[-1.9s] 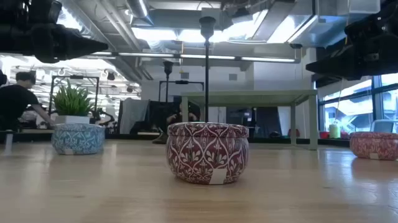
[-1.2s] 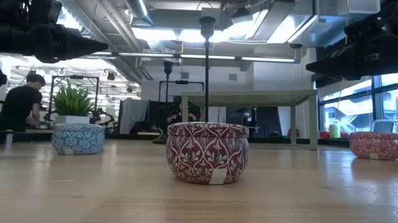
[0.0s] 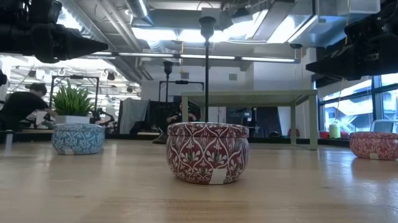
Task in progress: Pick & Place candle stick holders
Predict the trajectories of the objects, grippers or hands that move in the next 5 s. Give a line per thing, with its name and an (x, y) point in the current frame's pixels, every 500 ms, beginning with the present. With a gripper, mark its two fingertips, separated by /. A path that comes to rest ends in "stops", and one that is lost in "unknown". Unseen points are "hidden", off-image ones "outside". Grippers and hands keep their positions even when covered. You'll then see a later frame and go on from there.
robot's left gripper: (108, 48)/(108, 48) (108, 48)/(108, 48) (108, 48)/(108, 48) (108, 48)/(108, 48) (108, 48)/(108, 48) (108, 48)/(108, 48) (108, 48)/(108, 48) (108, 48)/(108, 48) (107, 36)/(106, 36) (106, 30)/(105, 29) (117, 24)/(115, 17)
robot's right gripper: (306, 68)/(306, 68) (306, 68)/(306, 68) (306, 68)/(306, 68) (306, 68)/(306, 68) (306, 68)/(306, 68) (306, 68)/(306, 68) (306, 68)/(306, 68) (306, 68)/(306, 68) (313, 59)/(313, 59) (307, 52)/(307, 52) (304, 30)/(303, 33)

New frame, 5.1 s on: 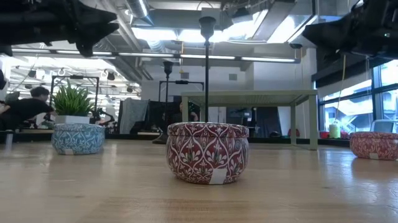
black candlestick holder: (165, 102) (165, 102) (165, 102) (165, 102) (165, 102) (165, 99) (169, 81) (165, 55) (182, 29) (208, 42) (210, 59)
robot's left gripper: (121, 27)/(119, 18) (146, 31)/(150, 24) (156, 65)/(163, 63) (164, 79)/(172, 77) (167, 83)/(174, 82) (172, 80)/(173, 79) (172, 59)/(174, 59) (162, 35)/(163, 34) outside (212, 18)/(213, 17) (211, 41)/(213, 41)
robot's right gripper: (304, 28)/(301, 33) (304, 20)/(300, 30) (304, 18)/(300, 28) stops

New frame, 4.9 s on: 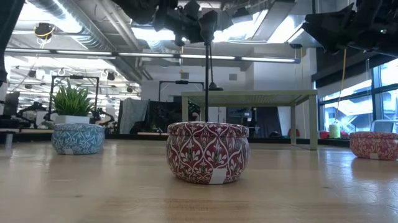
black candlestick holder: (211, 58) (206, 63) stops
robot's left gripper: (213, 38)/(214, 38) (209, 45)/(210, 44) (212, 47)/(214, 46) (212, 48)/(215, 47) (212, 46)/(217, 44) (206, 38)/(213, 35) (196, 5)/(201, 0) outside (171, 27)/(164, 16) (200, 68)/(201, 63) (222, 67)/(224, 65)

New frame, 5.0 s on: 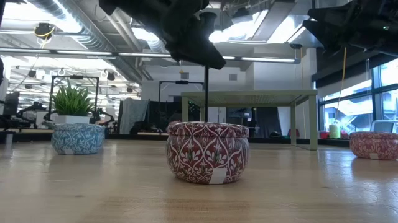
black candlestick holder: (207, 84) (222, 54) (254, 18) (238, 35) (233, 50) (228, 64) (228, 64) (228, 64) (237, 64) stops
robot's left gripper: (222, 67)/(224, 65) (238, 35)/(238, 34) outside (235, 13)/(235, 13) (232, 39)/(232, 39) (229, 49)/(229, 49) (230, 51)/(231, 50) (230, 50)/(231, 50) (228, 51)/(231, 49) (232, 49)/(236, 47) (237, 32)/(240, 30)

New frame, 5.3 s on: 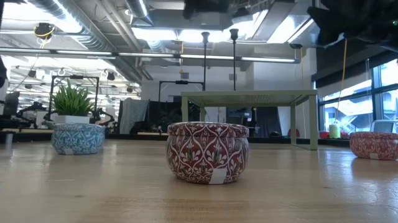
black candlestick holder: hidden hidden hidden hidden hidden hidden (348, 42) (295, 14) (266, 33) (261, 56) (258, 62)
robot's left gripper: (226, 8)/(228, 5) outside outside outside outside outside outside outside outside outside outside
robot's right gripper: (320, 2)/(306, 12) (345, 27)/(323, 38) outside/(376, 50) outside outside outside outside outside (251, 10)/(252, 11) (249, 40)/(250, 40) (248, 51)/(249, 51)

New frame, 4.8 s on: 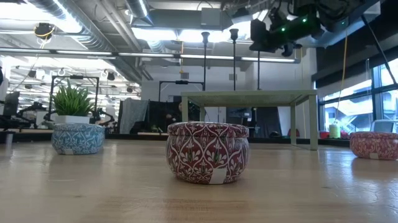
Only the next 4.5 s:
robot's left gripper: outside outside outside outside outside (81, 5)/(77, 2) outside outside outside outside
robot's right gripper: (249, 48)/(250, 49) (248, 52)/(249, 52) (248, 55)/(249, 55) (247, 59)/(252, 60) (259, 49)/(264, 51) (266, 30)/(261, 38) (267, 28)/(259, 37) (260, 6)/(251, 17) stops

